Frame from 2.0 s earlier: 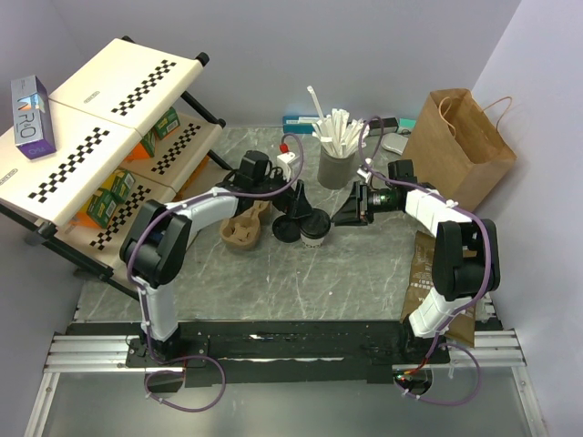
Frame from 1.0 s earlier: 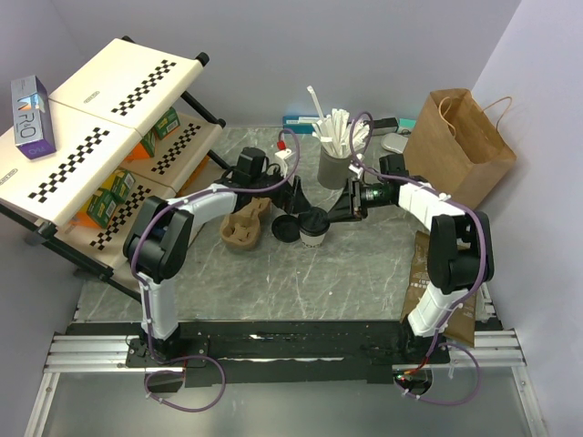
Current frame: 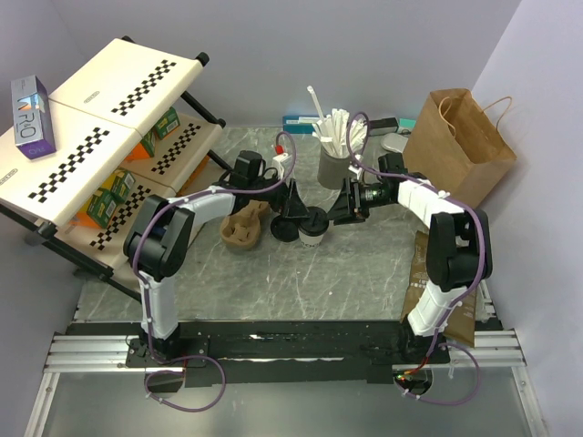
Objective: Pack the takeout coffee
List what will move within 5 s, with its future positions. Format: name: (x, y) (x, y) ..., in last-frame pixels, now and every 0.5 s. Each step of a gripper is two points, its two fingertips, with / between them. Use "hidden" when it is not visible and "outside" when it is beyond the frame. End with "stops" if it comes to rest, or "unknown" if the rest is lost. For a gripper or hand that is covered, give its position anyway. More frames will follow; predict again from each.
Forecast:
white coffee cup with black lid: (312, 227) (312, 227) (315, 233) (317, 238) stops
robot's left gripper: (302, 207)/(311, 215) (305, 209)/(312, 215) (309, 218)/(313, 220) (311, 219)/(319, 222) (304, 221)/(314, 224) (300, 221)/(308, 223) stops
robot's right gripper: (325, 218)/(333, 223) (318, 217)/(326, 221) (318, 221)/(326, 224) (322, 225)/(330, 227) (323, 225)/(330, 227) (322, 225)/(329, 227) (321, 226)/(328, 228) (321, 228)/(327, 231) stops

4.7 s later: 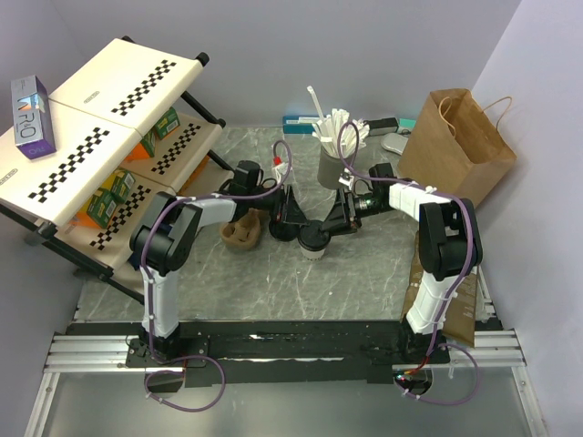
robot's left gripper: (303, 219)/(310, 223) (299, 222)/(307, 227) (301, 235)/(309, 239) (302, 235)/(310, 239) (303, 235)/(309, 238) (303, 234)/(309, 237) (304, 227)/(311, 231) (300, 222)/(308, 221) (299, 225)/(308, 222) (301, 215)/(310, 216) (292, 227)/(300, 226)

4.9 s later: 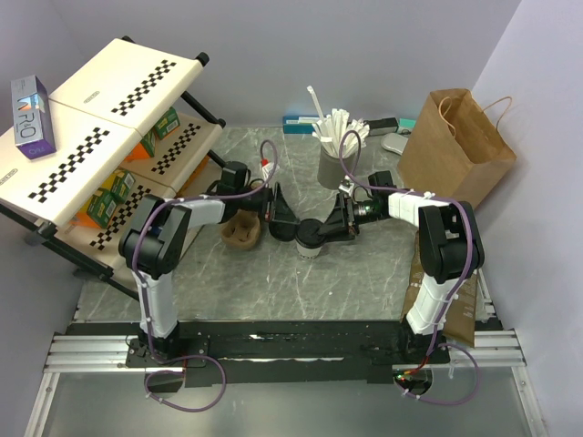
robot's left gripper: (292, 223)/(300, 222) (293, 233)/(301, 232) (293, 233)/(301, 234) (294, 226)/(304, 230) (299, 204)/(308, 212) (282, 188)/(298, 201) (238, 183)/(261, 192) (237, 198)/(253, 204) (245, 205)/(260, 212) (243, 205)/(260, 212) (241, 208)/(254, 213)
robot's right gripper: (318, 233)/(324, 240) (318, 233)/(323, 240) (318, 233)/(323, 240) (318, 232)/(326, 237) (324, 231)/(335, 231) (341, 216)/(356, 204) (353, 203)/(372, 193) (351, 198)/(369, 189) stops

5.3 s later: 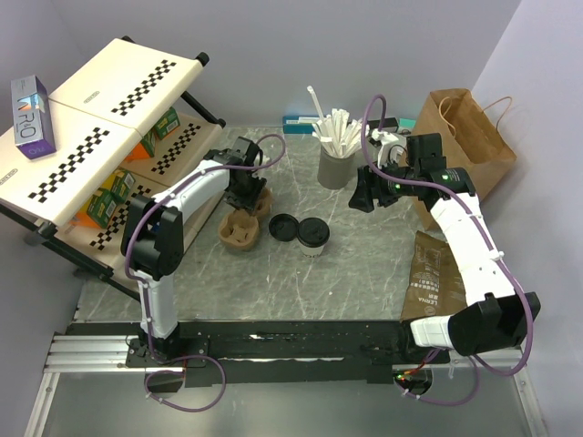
brown pulp cup carrier: (245, 217) (244, 217) (241, 218) (241, 208) (243, 197) (240, 190) (236, 185) (234, 191) (236, 207) (235, 204) (237, 212)
brown pulp cup carrier: (245, 219) (244, 220) (241, 221) (242, 211) (245, 203) (244, 197) (240, 193) (238, 199) (243, 211) stops
robot's left gripper: (239, 208)/(252, 213) (243, 210)/(250, 213) (238, 212)/(245, 216) (240, 201)/(246, 205) (243, 188)/(249, 193) (239, 179)/(246, 184) (234, 173)/(240, 177) (234, 193)/(240, 198) (235, 201)/(241, 206) (224, 186)/(231, 190) (241, 199)/(247, 202)
robot's right gripper: (349, 204)/(367, 196) (349, 204)/(367, 196) (349, 204)/(367, 196) (348, 204)/(367, 196) (348, 204)/(367, 196) (348, 204)/(366, 196) (346, 204)/(364, 196) (307, 203)/(324, 189) (308, 197)/(327, 186) (308, 194)/(327, 185) (332, 175)/(355, 164)

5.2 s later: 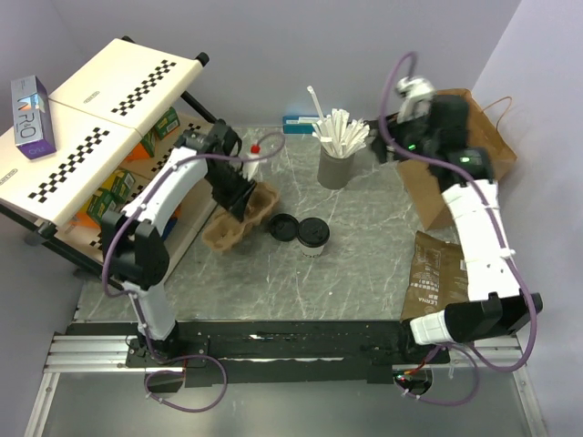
white coffee cup with black lid: (313, 237) (313, 237) (313, 237) (313, 237) (313, 237) (313, 237) (313, 237) (313, 237) (314, 234) (315, 220) (311, 202)
brown pulp cup carrier: (239, 218) (230, 255) (231, 263) stops
robot's left gripper: (237, 216)/(242, 220) (229, 250)/(233, 256) (227, 253)/(232, 263) (239, 228)/(253, 253) (264, 207)/(278, 230) (275, 200)/(288, 224) (275, 240)/(290, 264) (311, 271)/(322, 297) (315, 266)/(319, 296) (317, 248)/(322, 276) (313, 224)/(321, 251)
robot's right gripper: (371, 145)/(396, 138) (438, 143)/(470, 138) (453, 149)/(487, 142) (452, 150)/(485, 142) (457, 146)/(490, 137) (443, 171)/(468, 163) (443, 172)/(476, 164) (442, 173)/(475, 166) (443, 175)/(478, 169) (440, 181)/(475, 175) (440, 181)/(475, 175)

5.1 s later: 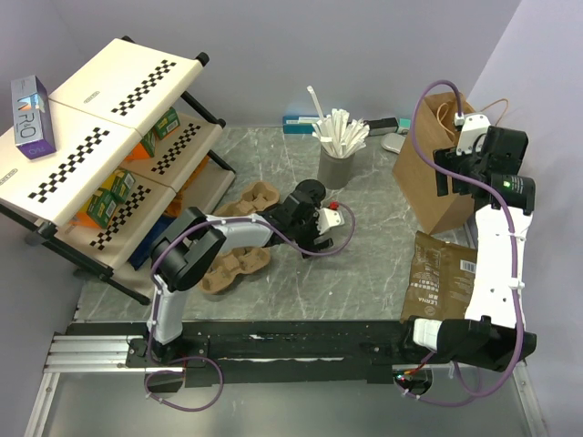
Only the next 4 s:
brown paper bag with handles: (446, 162) (446, 162) (446, 162) (444, 163) (409, 168) (375, 191) (375, 196) (372, 206) (369, 211)
robot's left gripper: (313, 223)/(321, 250) (317, 235)/(322, 261) (314, 258)/(314, 285) (297, 212)/(310, 239) (290, 142)/(311, 166) (310, 140)/(323, 170) (338, 146)/(344, 180) (345, 172)/(345, 172) (347, 178)/(347, 178)
robot's right gripper: (440, 181)/(474, 176) (439, 181)/(474, 174) (445, 168)/(479, 161) (449, 162)/(464, 156) (413, 191)/(413, 190) (390, 226)/(391, 225) (392, 230)/(392, 229) (389, 242)/(398, 222) (398, 220)/(415, 194)

